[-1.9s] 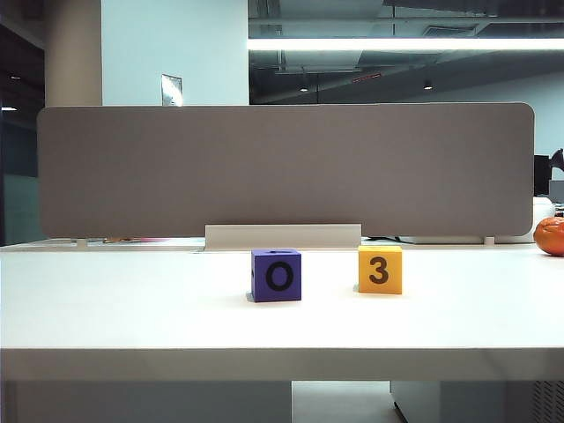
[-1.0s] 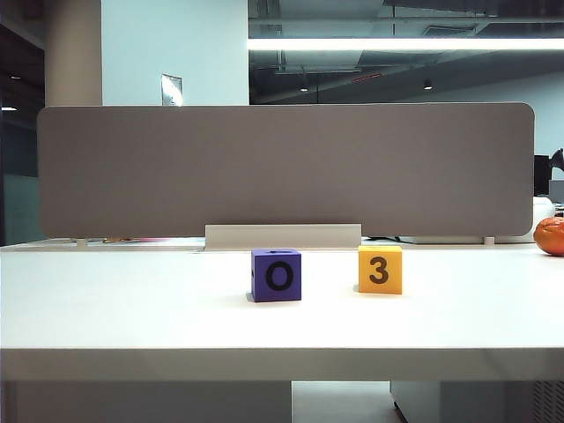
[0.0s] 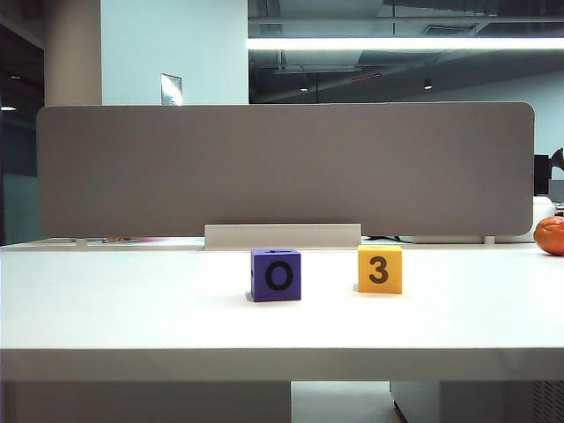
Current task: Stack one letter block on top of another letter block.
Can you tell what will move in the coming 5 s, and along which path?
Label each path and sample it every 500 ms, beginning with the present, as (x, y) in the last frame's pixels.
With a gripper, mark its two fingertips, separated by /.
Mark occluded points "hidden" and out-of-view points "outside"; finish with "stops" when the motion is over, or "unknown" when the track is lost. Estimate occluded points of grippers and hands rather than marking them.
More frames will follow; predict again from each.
purple block marked 0: (276, 276) (276, 276) (276, 276) (276, 276) (276, 276) (276, 276) (276, 276) (276, 276) (278, 271) (286, 255) (340, 180)
robot's left gripper: outside outside (99, 67)/(101, 66) (208, 128)/(209, 128) (261, 168)/(262, 168) (288, 197)/(296, 195) (262, 222)/(289, 228) (268, 249)/(289, 260) (269, 274)/(285, 284) (275, 259)/(290, 263) (324, 183)/(343, 186)

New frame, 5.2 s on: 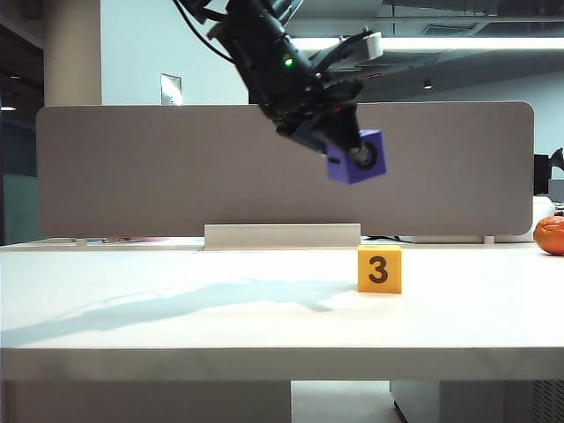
purple block marked 0: (356, 157) (366, 184) (372, 213) (372, 217) (373, 222) (379, 227) stops
robot's left gripper: (342, 161)/(361, 163) (353, 184)/(375, 182) (361, 217)/(385, 213) (360, 221)/(385, 216) (353, 225)/(391, 219) (358, 224)/(404, 217) (343, 194)/(396, 182) (320, 88)/(343, 80) (274, 82)/(275, 82) (258, 15)/(259, 15) outside

